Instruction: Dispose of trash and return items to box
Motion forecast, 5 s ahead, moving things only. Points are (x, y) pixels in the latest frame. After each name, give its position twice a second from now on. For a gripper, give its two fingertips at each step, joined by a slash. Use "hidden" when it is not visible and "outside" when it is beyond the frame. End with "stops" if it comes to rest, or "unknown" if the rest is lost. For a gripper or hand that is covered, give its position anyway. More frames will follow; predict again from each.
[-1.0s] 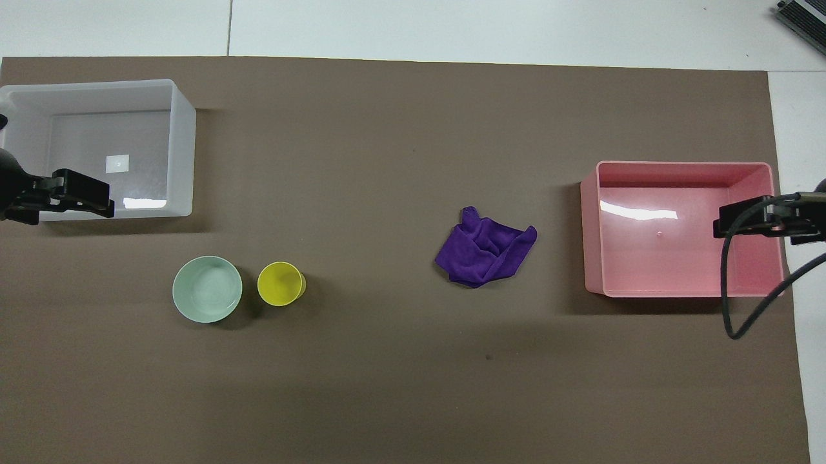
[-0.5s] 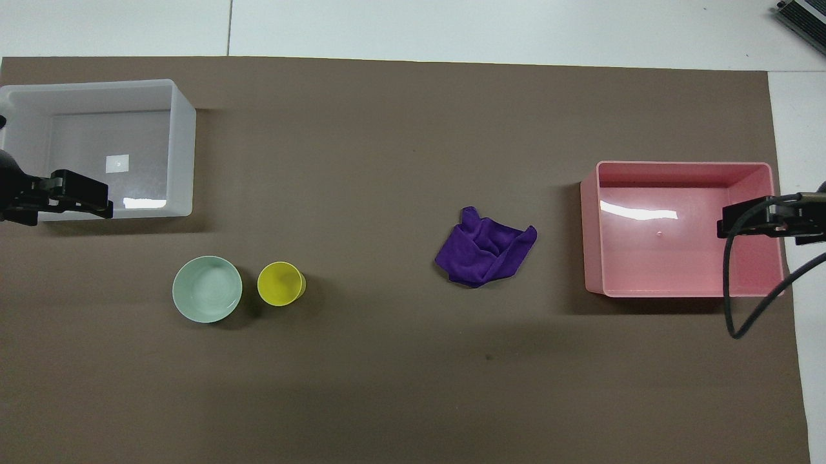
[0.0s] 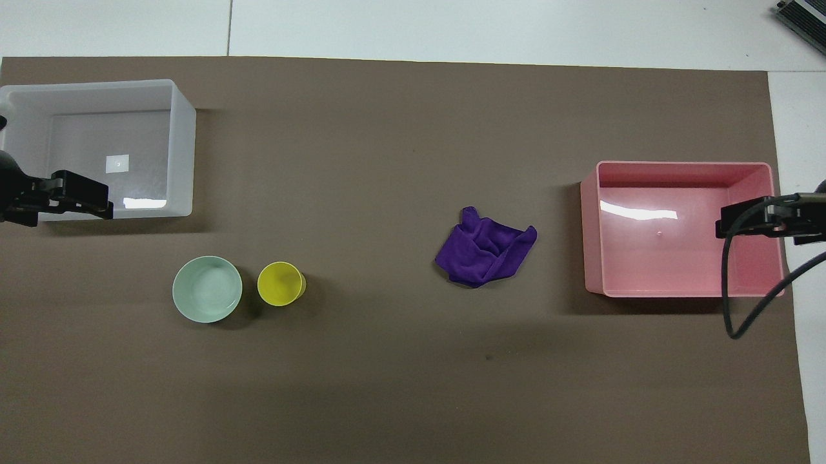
pale green bowl: (206, 289) (206, 289) (206, 289) (206, 289) (211, 289) (221, 298) (157, 271) (91, 238) (77, 201) (112, 157) (125, 157)
purple cloth: (484, 249) (484, 249) (484, 249) (484, 249) (484, 249) (491, 246) (558, 216) (635, 199) (679, 204) (662, 234) (662, 236)
robot's left gripper: (104, 211)/(34, 218) (104, 215)/(34, 223) (151, 256)/(90, 262) (208, 290)/(158, 293) (215, 300)/(175, 303) (203, 302)/(201, 302) (144, 283)/(142, 284) (48, 215)/(45, 216) (69, 157)/(67, 158) (98, 171)/(96, 172) (110, 150)/(79, 161)
robot's right gripper: (798, 235)/(722, 229) (731, 220)/(661, 217) (578, 217)/(523, 214) (510, 222)/(463, 221) (490, 238)/(463, 238) (487, 237)/(482, 237) (548, 201)/(543, 200) (680, 187)/(674, 188) (680, 211)/(674, 211) (673, 222)/(646, 223) (667, 213)/(617, 209)

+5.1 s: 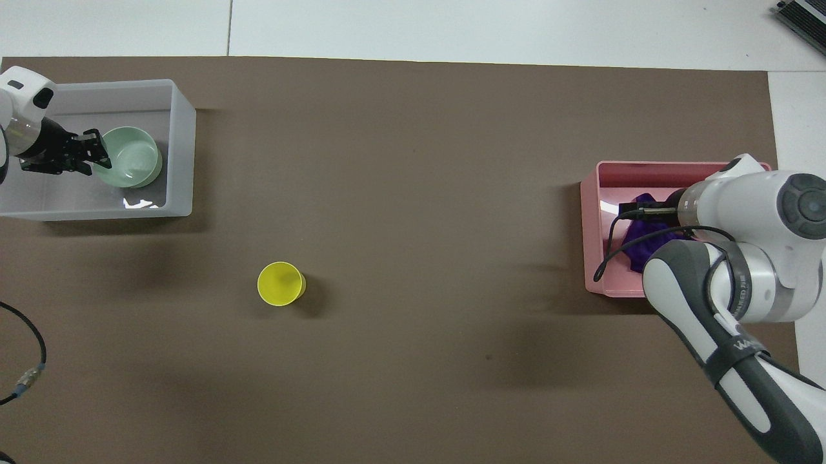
yellow cup: (281, 284) (281, 284) (281, 284) (281, 284) (266, 276) (237, 260) (127, 197) (88, 151) (116, 142) stops
robot's left gripper: (108, 142)/(71, 156) (152, 160)/(98, 175) (244, 239)/(192, 248) (293, 285)/(248, 288) (274, 287)/(268, 287) (238, 273)/(236, 273) (81, 208)/(79, 209) (70, 155)/(69, 156) (102, 154)/(101, 155) (115, 144)/(83, 157) (85, 147)/(31, 162)
robot's right gripper: (660, 213)/(609, 208) (712, 208)/(648, 200) (806, 221)/(729, 214) (801, 224)/(726, 216) (795, 227)/(721, 221) stops

